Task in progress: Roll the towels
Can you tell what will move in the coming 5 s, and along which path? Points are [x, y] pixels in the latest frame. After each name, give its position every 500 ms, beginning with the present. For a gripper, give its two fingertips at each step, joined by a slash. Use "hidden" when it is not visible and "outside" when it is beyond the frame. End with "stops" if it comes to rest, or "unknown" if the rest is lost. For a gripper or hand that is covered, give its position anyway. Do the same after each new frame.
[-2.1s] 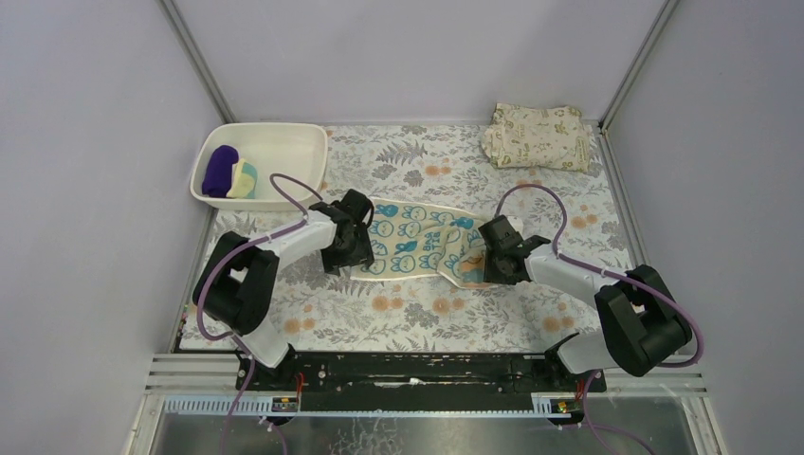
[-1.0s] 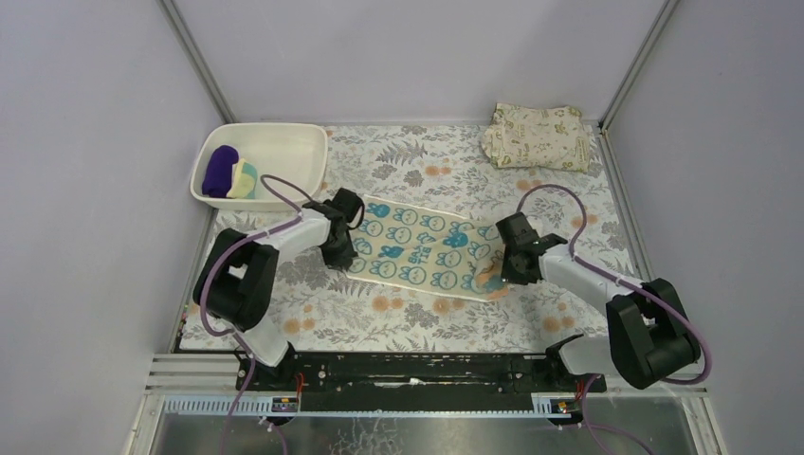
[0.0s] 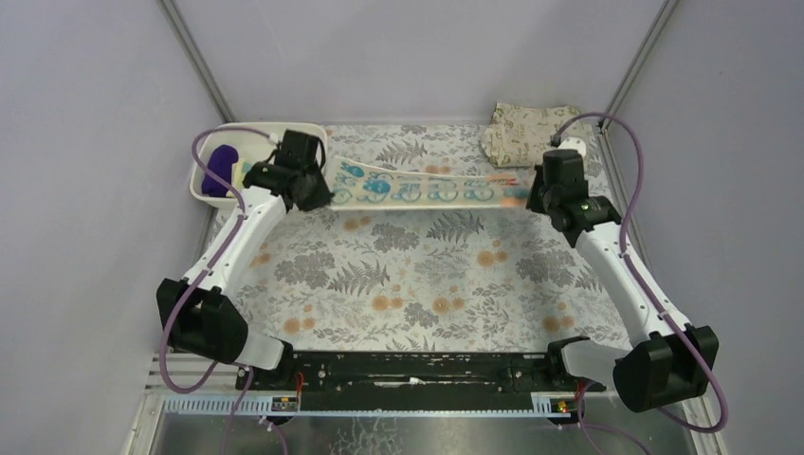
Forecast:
teal and cream bunny-print towel: [425, 189] [421, 246] [422, 251] [422, 251] [422, 254] [423, 269] stops
robot's left gripper: [322, 201]/[325, 200] [325, 291]/[331, 287] [315, 265]/[335, 252] [336, 270]/[357, 261] [334, 280]/[354, 268] [321, 289]/[348, 272] [309, 224]/[331, 218] [316, 232]/[328, 230] [319, 228]/[328, 227] [325, 228]/[329, 227] [326, 227]/[328, 227]
robot's right gripper: [537, 197]/[537, 197] [524, 276]/[528, 277] [513, 260]/[537, 267] [488, 260]/[510, 267] [488, 272]/[513, 283] [494, 278]/[523, 292] [493, 230]/[524, 233] [488, 241]/[517, 242] [487, 241]/[516, 242] [487, 236]/[516, 237] [494, 225]/[520, 222]

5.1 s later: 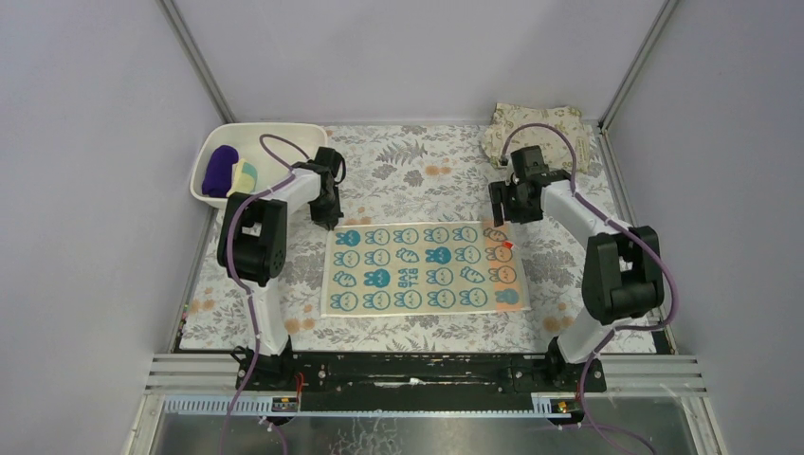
teal and cream bunny-print towel: [423, 269] [423, 269] [423, 268] [423, 266] [424, 266] [425, 257] [422, 239] [421, 237] [420, 246] [420, 255] [419, 261]
robot's left gripper: [326, 227]/[327, 227] [326, 227]/[327, 227] [325, 227]/[327, 227] [324, 227]/[326, 227] [324, 226]/[326, 226] [323, 217]/[325, 217] [320, 192]/[322, 191] [319, 203]/[320, 203] [316, 218]/[318, 217] [317, 242]/[319, 241] [316, 260]/[318, 259]
robot's right gripper: [496, 224]/[520, 221] [508, 227]/[520, 224] [504, 225]/[514, 222] [508, 224]/[513, 222] [511, 222]/[511, 222] [514, 209]/[514, 209] [515, 193]/[515, 193] [515, 197]/[515, 197] [522, 212]/[522, 212] [524, 233]/[524, 233] [519, 258]/[519, 258]

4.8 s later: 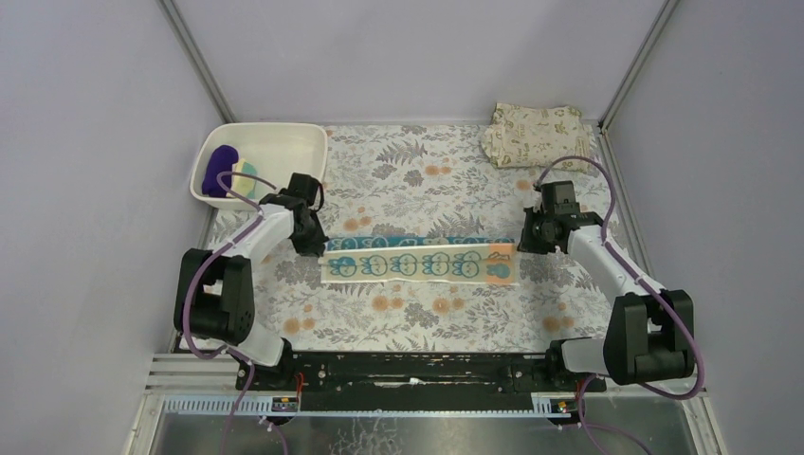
robot's left gripper: [316, 254]/[318, 253] [317, 265]/[319, 264] [308, 265]/[321, 258] [307, 264]/[325, 252] [330, 268]/[345, 260] [327, 271]/[344, 260] [330, 247]/[348, 234] [327, 255]/[344, 244] [322, 250]/[345, 236] [296, 238]/[331, 222] [285, 239]/[321, 224]
robot's right gripper: [521, 248]/[521, 248] [516, 269]/[516, 269] [510, 260]/[522, 264] [506, 254]/[528, 262] [491, 264]/[510, 274] [491, 257]/[513, 267] [483, 227]/[502, 235] [485, 228]/[504, 238] [494, 227]/[515, 234] [510, 243]/[527, 247] [505, 251]/[518, 252]

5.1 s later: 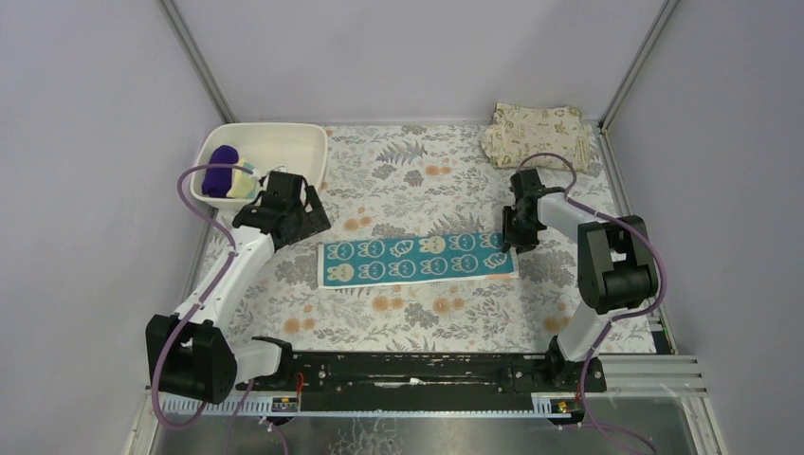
teal and cream bunny-print towel: [417, 259] [423, 259] [464, 245] [450, 246] [440, 247] [436, 247] stops
robot's left gripper: [285, 240]/[321, 225] [289, 242]/[325, 227] [311, 252]/[344, 236] [349, 257]/[375, 241] [376, 258]/[386, 251] [384, 259]/[387, 257] [384, 259]/[386, 257] [384, 258]/[387, 257] [371, 258]/[378, 254] [366, 256]/[381, 248] [406, 249]/[416, 245]
robot's right gripper: [505, 252]/[515, 253] [512, 251]/[512, 251] [557, 218]/[557, 218] [483, 221]/[483, 221] [440, 232]/[440, 232] [418, 231]/[418, 231] [406, 241]/[406, 241] [402, 238]/[402, 238] [392, 244]/[405, 243] [421, 239]/[439, 238] [456, 232]/[469, 238]

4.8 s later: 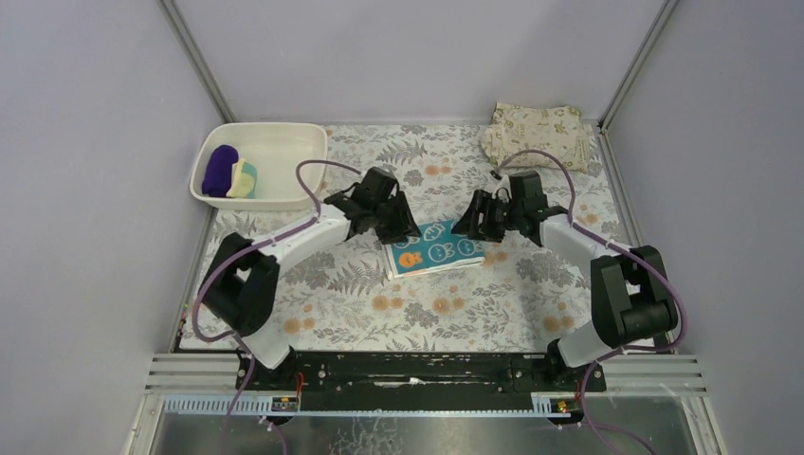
teal and cream bunny-print towel: [435, 248] [430, 250] [421, 253] [419, 254] [414, 254] [399, 256] [395, 255] [396, 255] [402, 254] stops
robot's left gripper: [405, 237]/[417, 232] [391, 264]/[398, 259] [382, 254]/[395, 247] [381, 242]/[393, 234] [376, 239]/[389, 228] [385, 218]/[411, 211] [371, 206]/[405, 199] [351, 248]/[382, 236] [374, 230]/[405, 220] [370, 217]/[403, 207] [378, 254]/[408, 246]
robot's right gripper: [452, 231]/[467, 236] [457, 252]/[469, 260] [453, 234]/[462, 243] [445, 212]/[452, 223] [447, 227]/[455, 237] [415, 279]/[428, 282] [422, 267]/[441, 262] [426, 272]/[444, 267] [410, 282]/[427, 276] [418, 278]/[438, 270] [405, 271]/[420, 265]

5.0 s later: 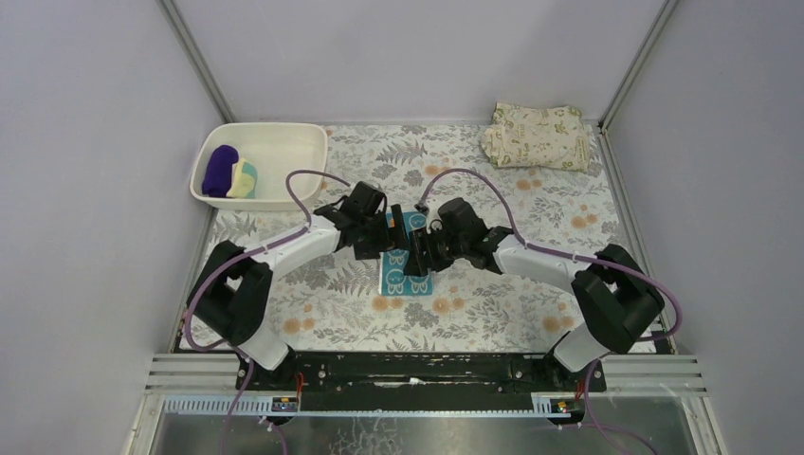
teal and cream bunny-print towel: [406, 254] [401, 253] [398, 252] [403, 250] [403, 250] [402, 251] [400, 254] [399, 258] [395, 262] stops
robot's left gripper: [379, 255]/[409, 246] [389, 254]/[415, 246] [358, 243]/[390, 231] [331, 273]/[362, 256] [327, 284]/[356, 266] [332, 290]/[360, 269] [341, 294]/[365, 272] [354, 284]/[364, 275] [357, 279]/[359, 278] [335, 276]/[353, 259] [332, 297]/[352, 278]
robot's right gripper: [404, 272]/[419, 265] [401, 289]/[415, 283] [394, 288]/[407, 277] [386, 294]/[395, 281] [391, 298]/[398, 286] [393, 290]/[394, 288] [381, 295]/[382, 294] [379, 297]/[380, 297] [381, 298]/[381, 297] stops

